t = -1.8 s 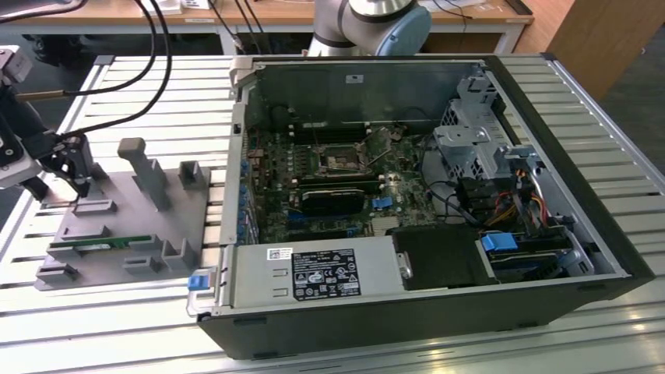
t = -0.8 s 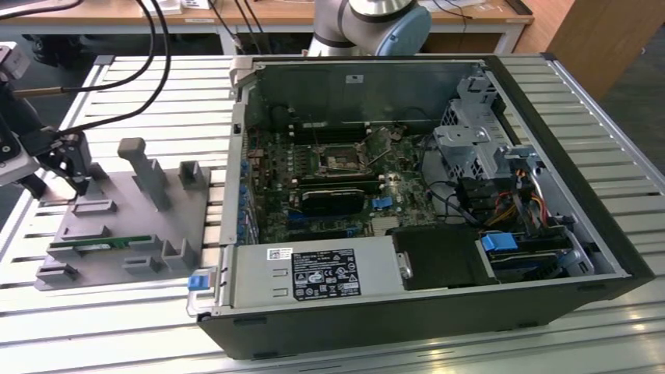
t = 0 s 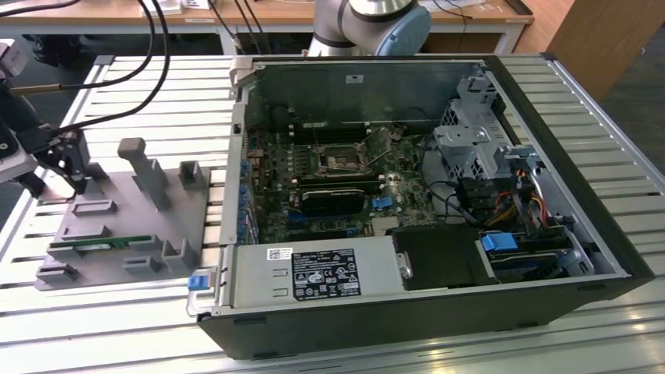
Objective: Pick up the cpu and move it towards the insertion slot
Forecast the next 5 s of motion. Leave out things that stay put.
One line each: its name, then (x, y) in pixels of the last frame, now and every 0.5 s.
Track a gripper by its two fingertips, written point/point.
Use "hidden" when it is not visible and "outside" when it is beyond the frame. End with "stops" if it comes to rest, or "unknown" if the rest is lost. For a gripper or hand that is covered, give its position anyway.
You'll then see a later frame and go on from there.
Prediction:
square silver CPU: (55, 188) (54, 187) (53, 186) (52, 185) (51, 184) (50, 183) (49, 182) (49, 181) (47, 179) stops
gripper: (78, 188)/(43, 191) (77, 187)/(42, 190) (76, 186)/(41, 189) (76, 185)/(40, 188) (75, 184)/(39, 187) (74, 183)/(38, 186) (73, 182)/(37, 185) (72, 180)/(36, 183) (71, 179)/(34, 181) (69, 176)/(32, 179) (67, 174)/(30, 177)

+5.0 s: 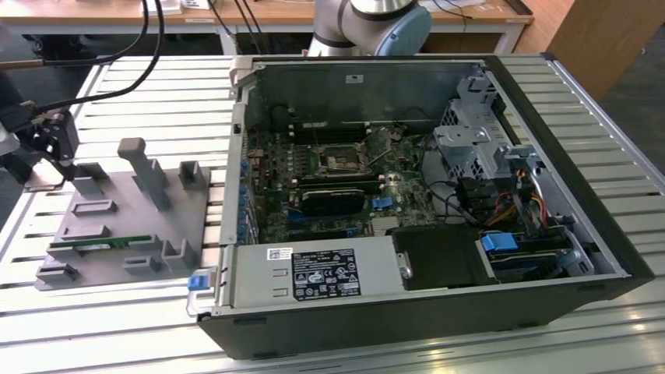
square silver CPU: (44, 176) (42, 174) (40, 172) (38, 171) (36, 169) (33, 166) (30, 163) (28, 160) (25, 157) stops
gripper: (67, 174)/(30, 177) (66, 173)/(28, 175) (65, 171)/(27, 174) (63, 169)/(25, 172) (62, 167)/(23, 170) (60, 165)/(21, 168) (56, 160)/(17, 163) (54, 157)/(14, 160) (52, 154)/(12, 157) stops

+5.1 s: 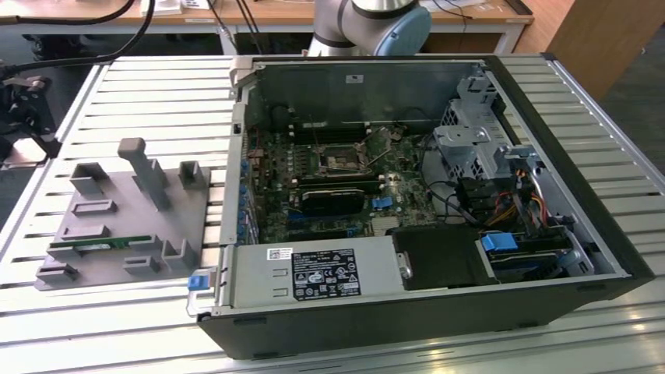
square silver CPU: (24, 153) (26, 152) (29, 151) (26, 147) (22, 142) (18, 137) (19, 134) (24, 133) (28, 132) (33, 132) (37, 132)
gripper: (51, 152)/(11, 154) (53, 151)/(13, 154) (56, 150)/(15, 153) (53, 147)/(13, 150) (49, 141)/(8, 144) (44, 136)/(2, 138) (45, 133)/(3, 136) (51, 132)/(8, 135) (55, 131)/(13, 134) (60, 131)/(18, 134) (63, 131)/(21, 134)

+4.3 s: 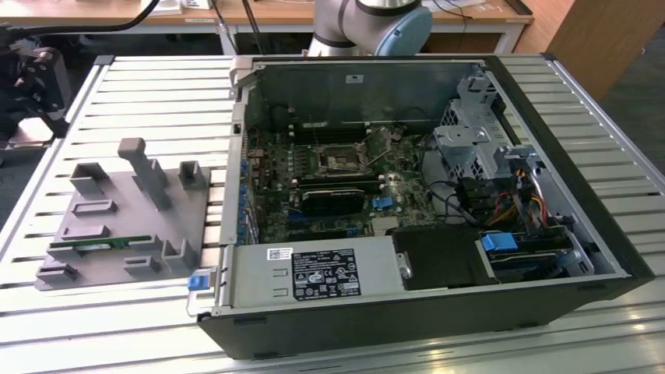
square silver CPU: (31, 132) (35, 132) (40, 132) (44, 132) (48, 132) (53, 131) (58, 131) (63, 131) (67, 131) (72, 131) (76, 131)
gripper: (58, 131)/(16, 134) (62, 131)/(20, 134) (65, 131)/(24, 134) (70, 131)/(28, 133) (74, 131)/(33, 133) (79, 131)/(38, 133) (85, 130)/(43, 133) (90, 130)/(49, 133) (94, 130)/(53, 132) (98, 130)/(57, 132) (103, 130)/(61, 132)

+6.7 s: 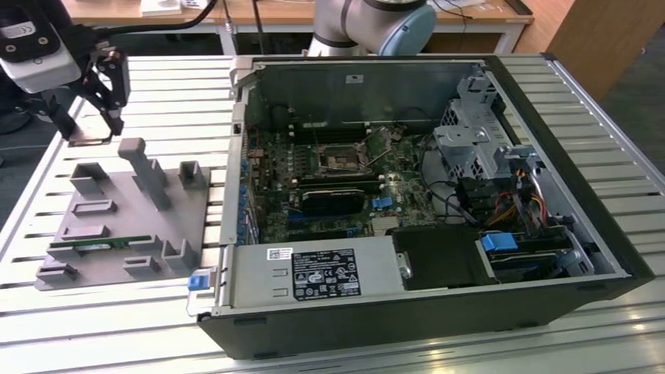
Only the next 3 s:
square silver CPU: (90, 130) (95, 130) (99, 129) (103, 129) (108, 129) (112, 129) (117, 128)
gripper: (115, 129)/(74, 132) (119, 129)/(78, 132) (123, 129)/(83, 131) (128, 129)/(87, 131) (132, 129)/(92, 131) (136, 128)/(97, 131) (141, 128)/(101, 131)

